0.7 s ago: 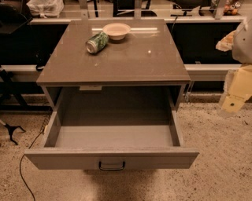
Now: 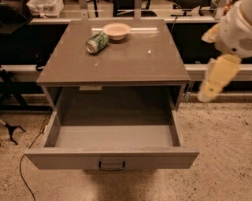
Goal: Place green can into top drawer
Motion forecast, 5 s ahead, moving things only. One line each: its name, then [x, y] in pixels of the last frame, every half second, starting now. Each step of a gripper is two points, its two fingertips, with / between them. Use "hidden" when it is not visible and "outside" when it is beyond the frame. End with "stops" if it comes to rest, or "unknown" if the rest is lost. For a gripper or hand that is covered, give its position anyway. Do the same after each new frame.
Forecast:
gripper with yellow fingers: [204, 99]/[203, 38] [160, 68]/[165, 20] [127, 44]/[136, 4] [124, 45]/[134, 5] [113, 47]/[124, 7] [100, 49]/[110, 11] [91, 51]/[100, 15] [85, 51]/[99, 20] [79, 50]/[100, 25] [74, 49]/[101, 30] [74, 49]/[101, 34]

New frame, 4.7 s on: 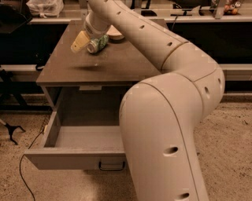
green can: [97, 42] [97, 42] [97, 42] [97, 42] [97, 42] [95, 42] [91, 42] [90, 40] [97, 41] [106, 44] hidden
white paper bowl: [117, 31] hidden hidden hidden [117, 31] [117, 31] [117, 31] [117, 31] hidden hidden [123, 16]
gripper with yellow fingers: [73, 50]/[101, 32] [74, 49]/[101, 35] [74, 47]/[101, 37] [74, 47]/[102, 39] [72, 47]/[101, 42] [76, 48]/[99, 44] [80, 48]/[97, 45] [78, 47]/[96, 44] [86, 48]/[103, 45] [98, 53]/[113, 48] [113, 59]/[118, 54]

